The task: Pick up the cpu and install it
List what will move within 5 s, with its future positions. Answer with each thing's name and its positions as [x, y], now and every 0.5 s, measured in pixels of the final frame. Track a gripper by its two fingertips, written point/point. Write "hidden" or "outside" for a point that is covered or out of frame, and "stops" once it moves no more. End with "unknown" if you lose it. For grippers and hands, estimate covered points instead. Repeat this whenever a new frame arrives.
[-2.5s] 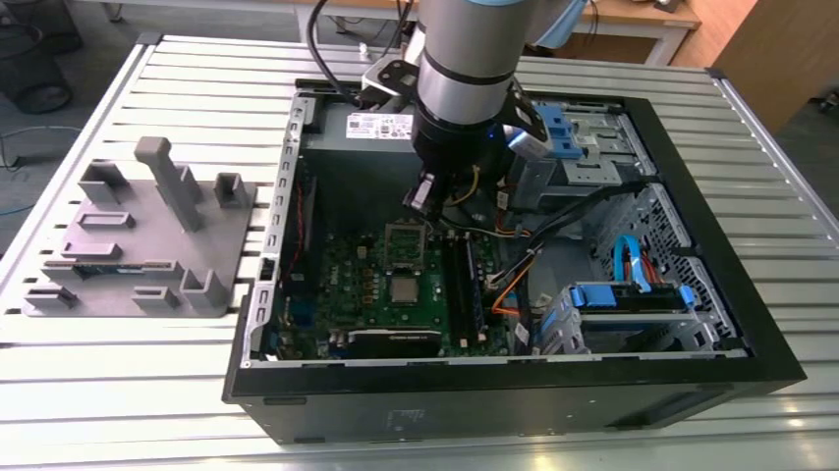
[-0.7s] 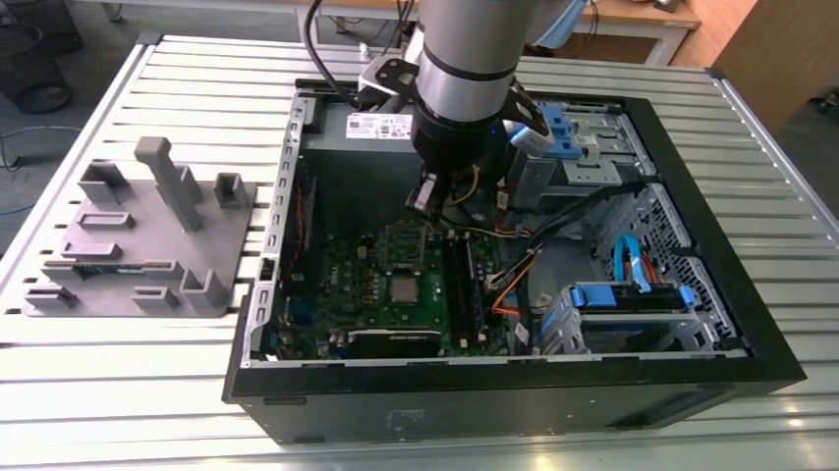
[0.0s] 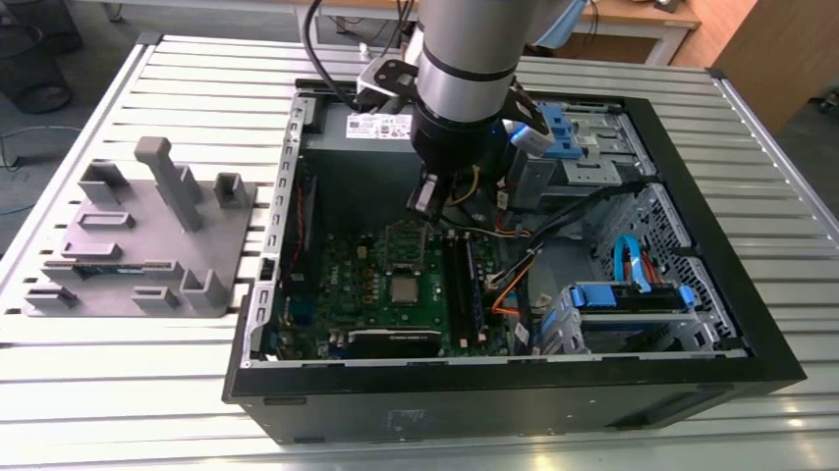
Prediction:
metal CPU socket cover: [405, 246] [405, 246] [405, 246] [405, 247] [405, 249] [405, 251] [405, 253] [405, 260] [405, 270] [404, 280] [404, 290]
gripper: [437, 233]/[437, 233] [437, 233]/[437, 233] [437, 233]/[437, 234] [437, 235]/[437, 236] [437, 239]/[437, 239] [438, 243]/[438, 244] [438, 248]/[438, 248] [439, 253]/[439, 253] stops

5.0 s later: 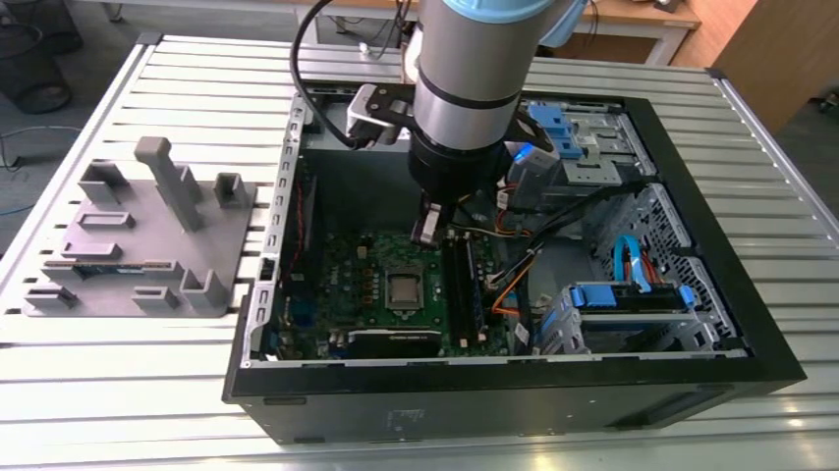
gripper: [439, 257]/[438, 257] [439, 257]/[438, 258] [437, 257]/[437, 258] [433, 258]/[433, 258] [428, 260]/[428, 261] [427, 264]/[427, 265] [427, 270]/[426, 270] [426, 280]/[426, 281] stops

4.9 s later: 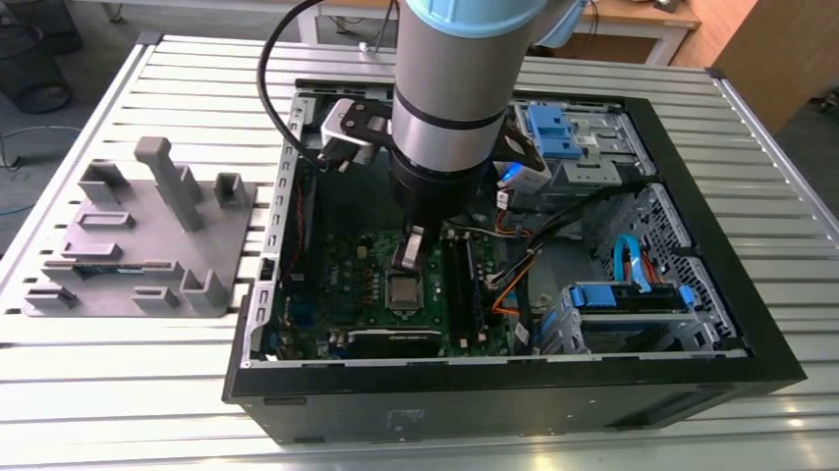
gripper: [426, 277]/[426, 278] [426, 277]/[426, 278] [426, 275]/[425, 276] [426, 275]/[425, 276] [425, 273]/[425, 273] [425, 271]/[425, 271] [425, 271]/[425, 271] [425, 268]/[425, 269] [426, 264]/[426, 264] [426, 262]/[425, 262] [425, 254]/[425, 255]

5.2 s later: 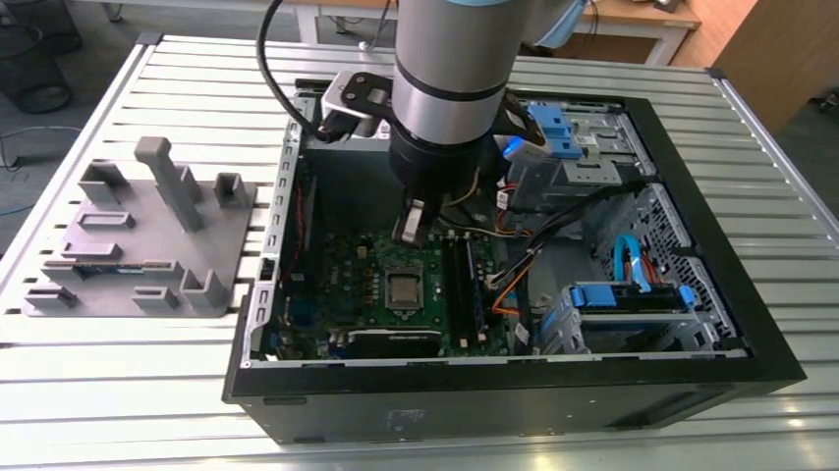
gripper: [425, 252]/[424, 252] [426, 248]/[426, 249] [429, 243]/[428, 244] [432, 239]/[432, 239] [435, 235]/[435, 236] stops

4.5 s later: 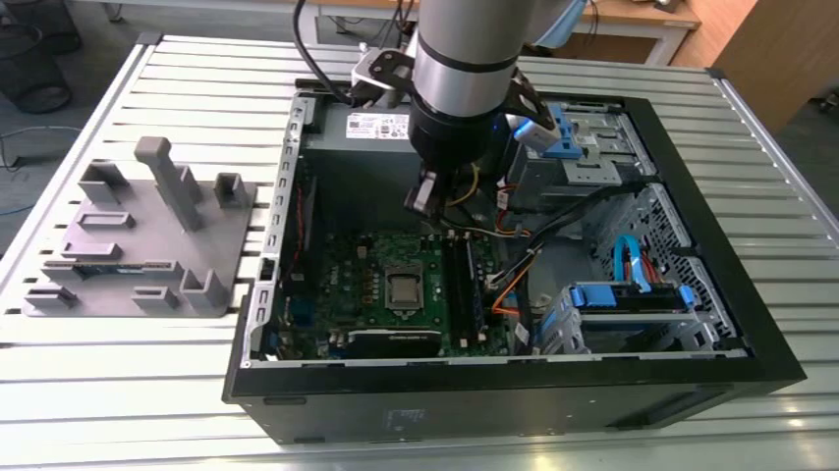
gripper: [438, 230]/[438, 231] [439, 234]/[439, 234] [438, 233]/[438, 234] [438, 233]/[438, 233] [437, 233]/[437, 233] [437, 233]/[437, 233] [437, 233]/[436, 234] [437, 237]/[436, 237] [437, 243]/[437, 243] [438, 249]/[438, 249] [438, 252]/[438, 252]

